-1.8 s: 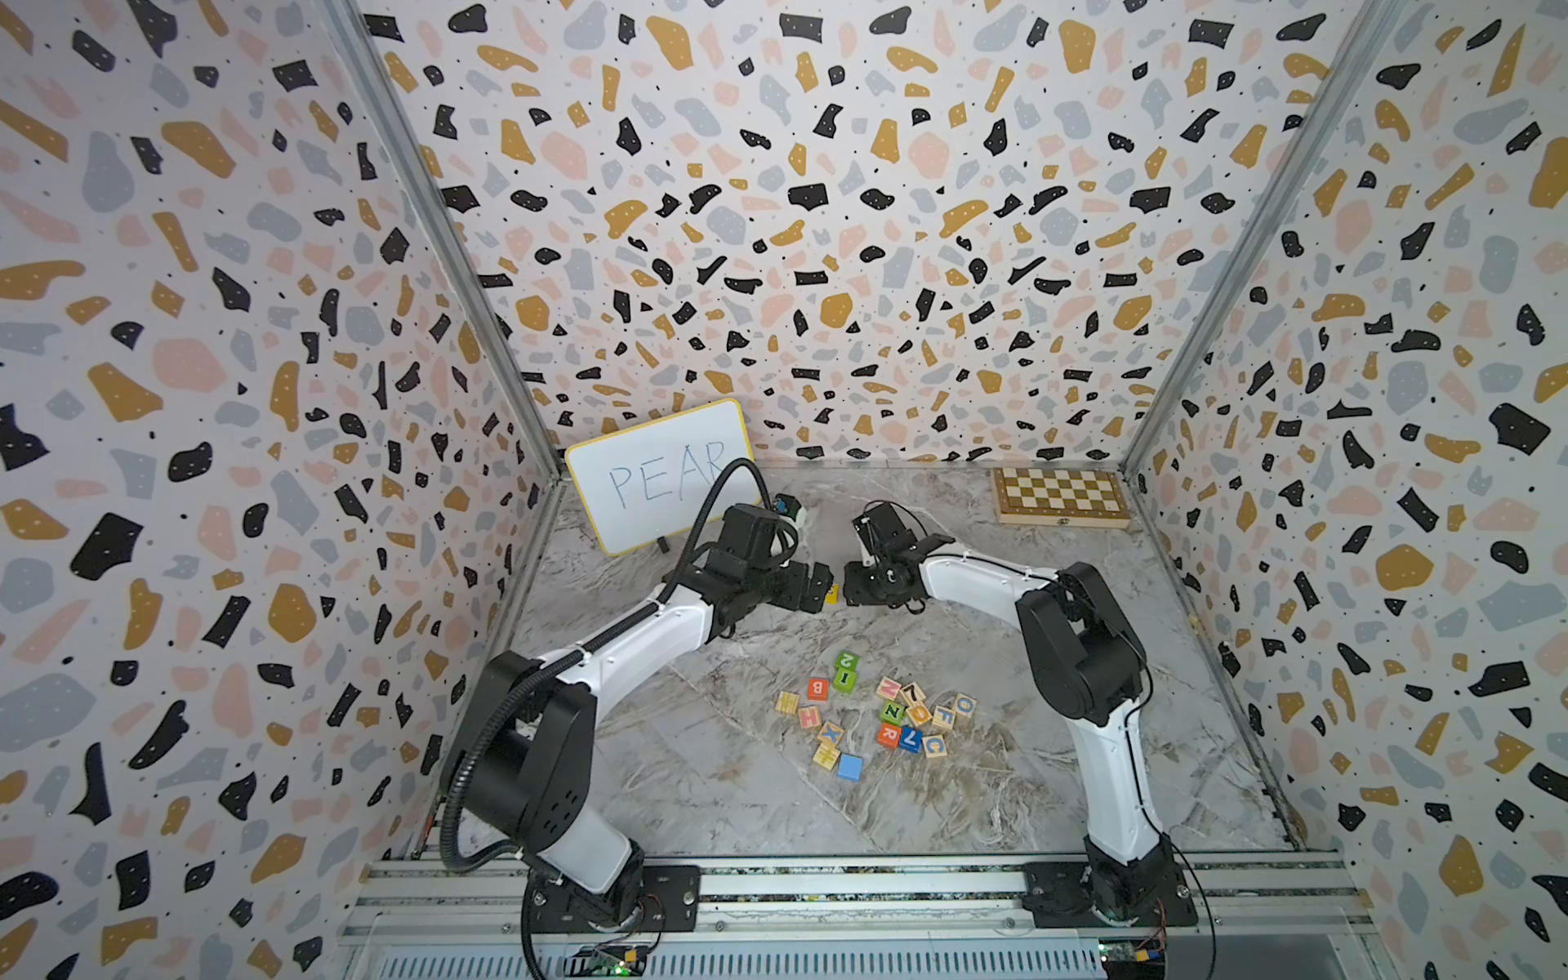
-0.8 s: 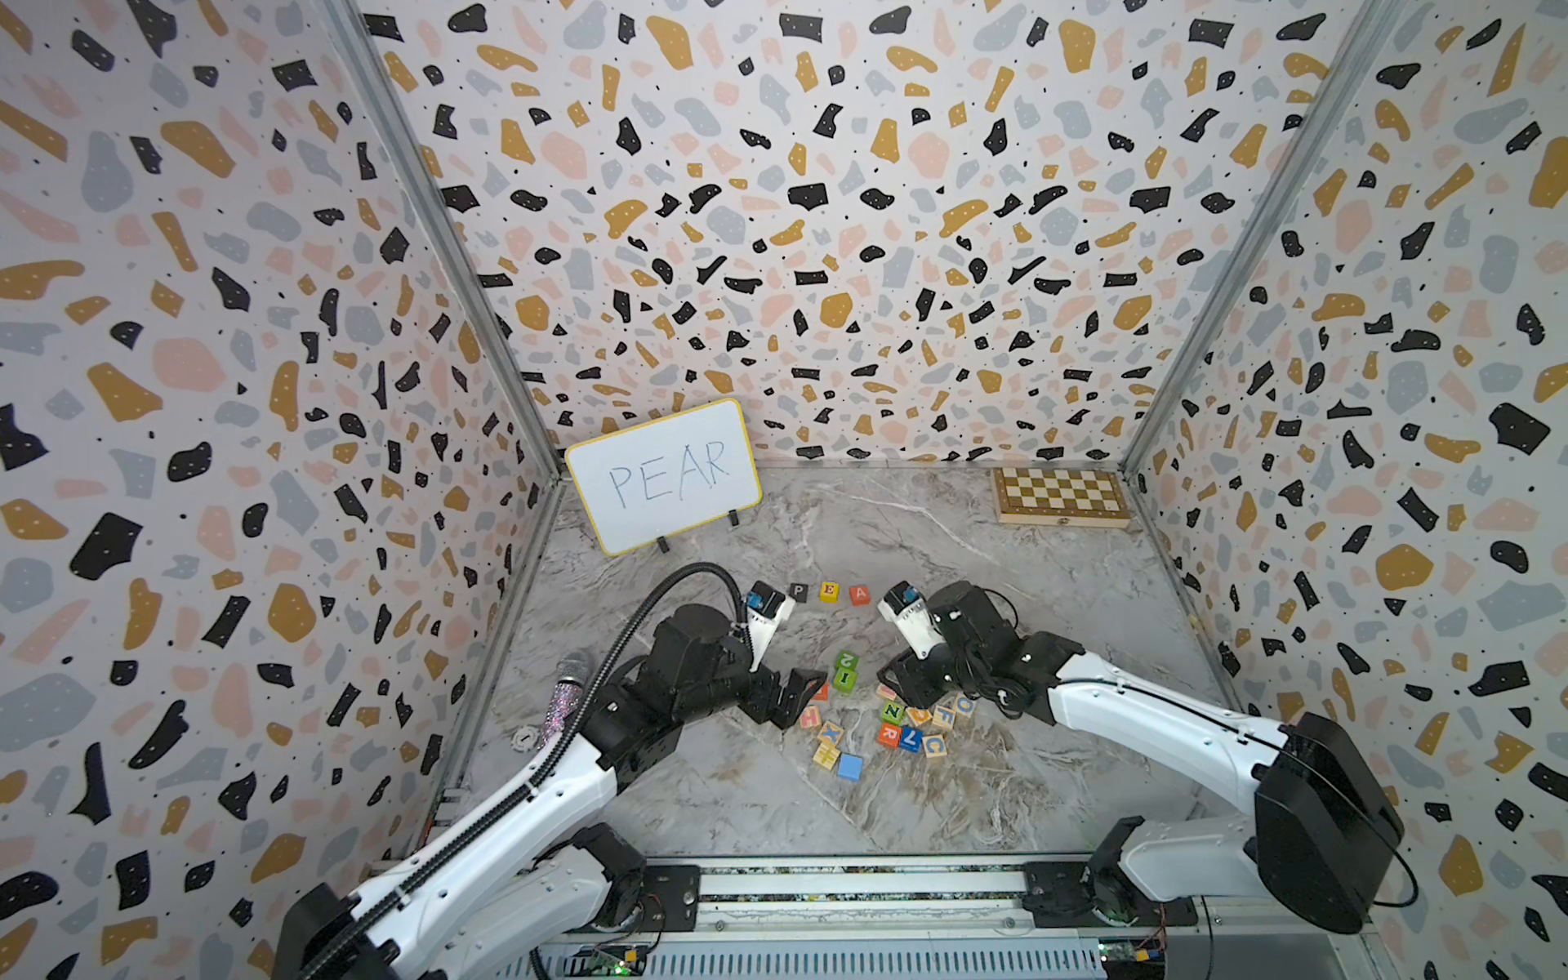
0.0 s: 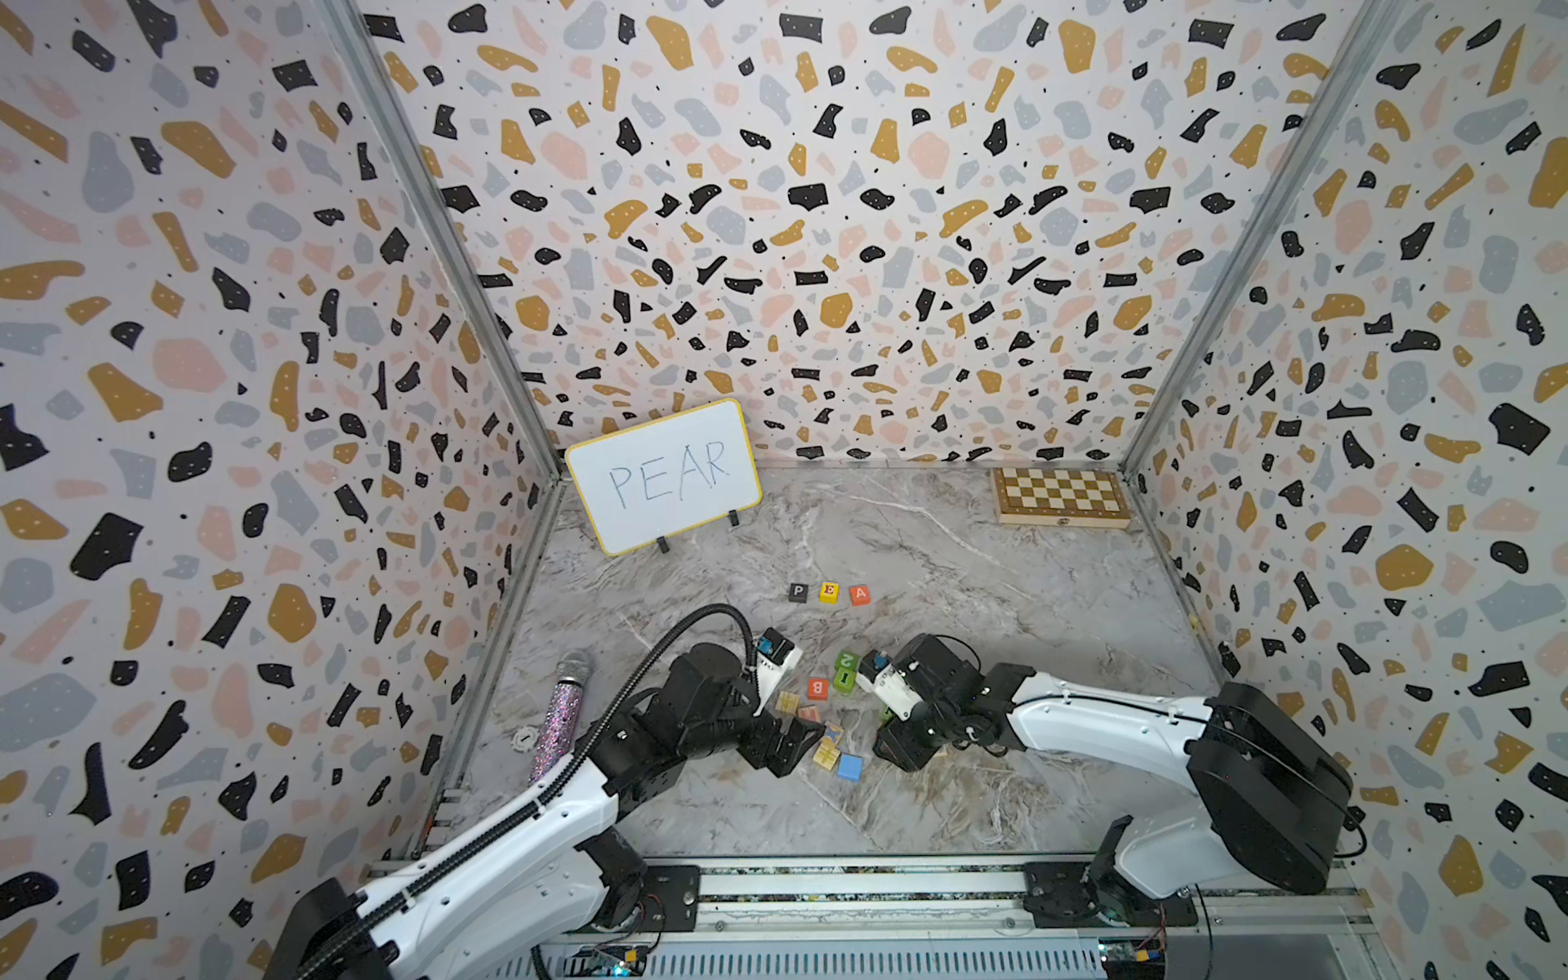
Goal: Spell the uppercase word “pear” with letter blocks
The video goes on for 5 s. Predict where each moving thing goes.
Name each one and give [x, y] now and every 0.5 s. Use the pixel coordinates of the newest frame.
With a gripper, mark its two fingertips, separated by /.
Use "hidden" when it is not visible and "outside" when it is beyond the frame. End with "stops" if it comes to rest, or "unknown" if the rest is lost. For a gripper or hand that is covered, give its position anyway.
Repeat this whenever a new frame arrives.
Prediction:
right gripper: [904, 767]/[875, 745] [904, 762]/[877, 737] [901, 763]/[874, 739] [893, 764]/[867, 736] [871, 751]/[845, 724] [864, 741]/[839, 713] [872, 739]/[848, 708] [881, 737]/[858, 704] [889, 735]/[867, 701] [877, 735]/[858, 701] [862, 737]/[848, 701]

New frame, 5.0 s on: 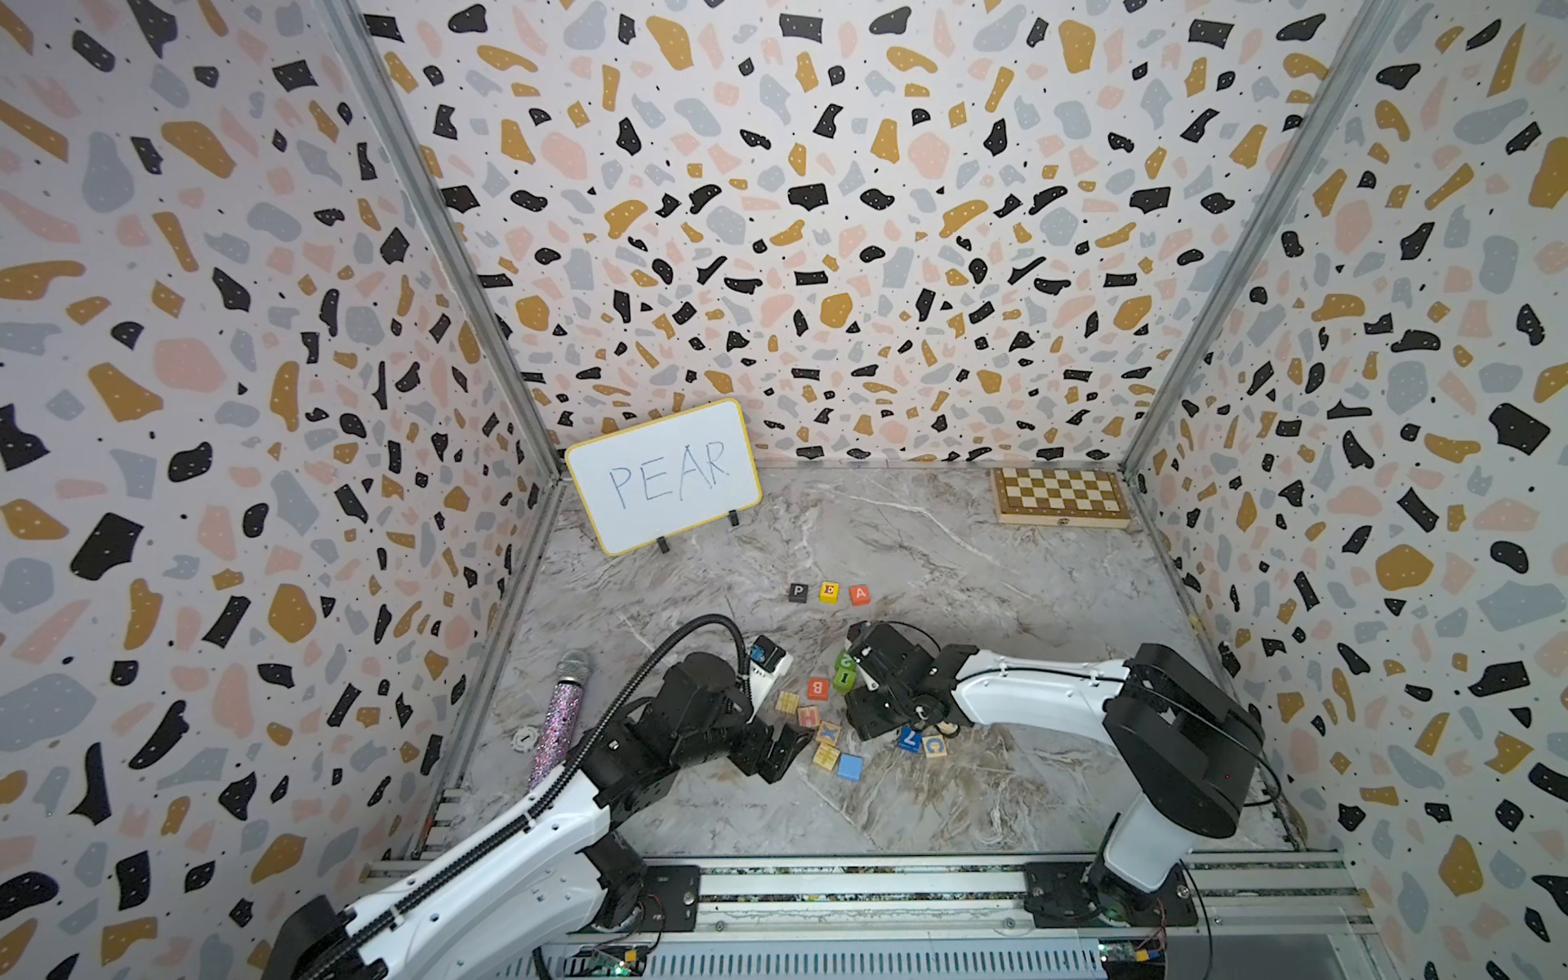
left gripper: [774, 782]/[813, 730] [774, 780]/[813, 730] [776, 779]/[813, 730] [793, 749]/[829, 702] [836, 665]/[870, 625] [857, 633]/[888, 598] stops
right gripper: [862, 737]/[848, 701] [861, 730]/[846, 697] [863, 725]/[848, 691] [877, 683]/[862, 652] [901, 625]/[892, 596] [904, 600]/[896, 572] [891, 598]/[885, 571] stops

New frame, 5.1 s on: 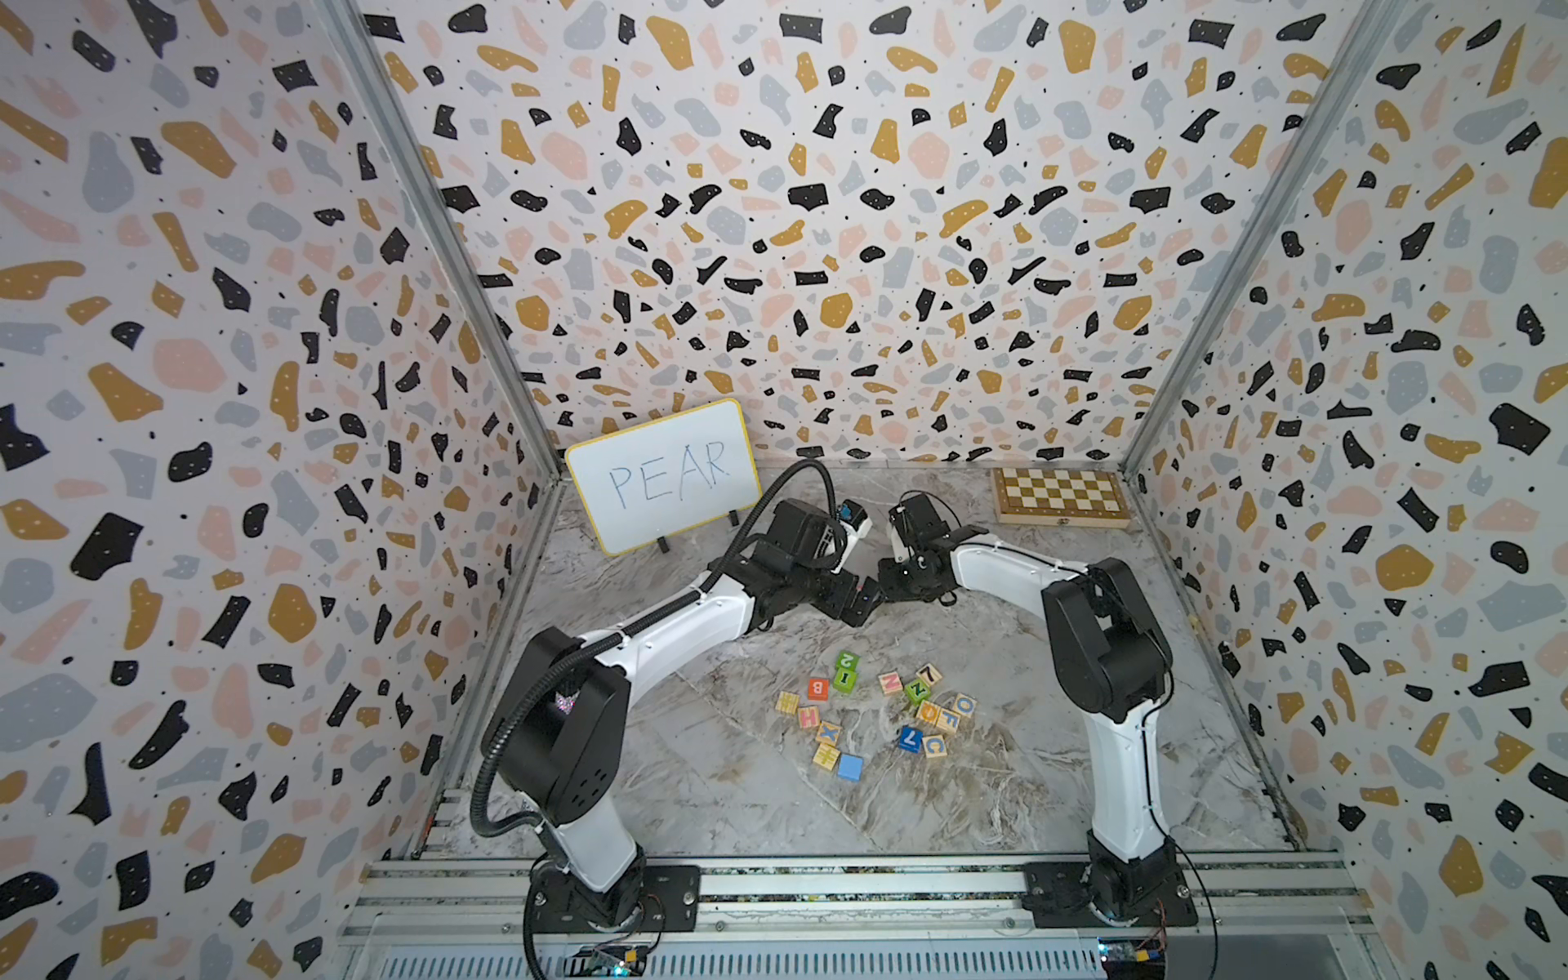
left gripper: [855, 625]/[882, 590] [848, 624]/[875, 588] [807, 637]/[832, 590] [745, 671]/[755, 622] [708, 681]/[713, 632] [679, 671]/[683, 622] [686, 661]/[691, 615] [777, 617]/[789, 571] [808, 625]/[821, 578] [804, 635]/[816, 590] [693, 679]/[701, 635]
right gripper: [885, 600]/[879, 571] [888, 595]/[881, 564] [931, 610]/[914, 571] [985, 649]/[973, 593] [1017, 676]/[1019, 620] [1029, 674]/[1039, 620] stops

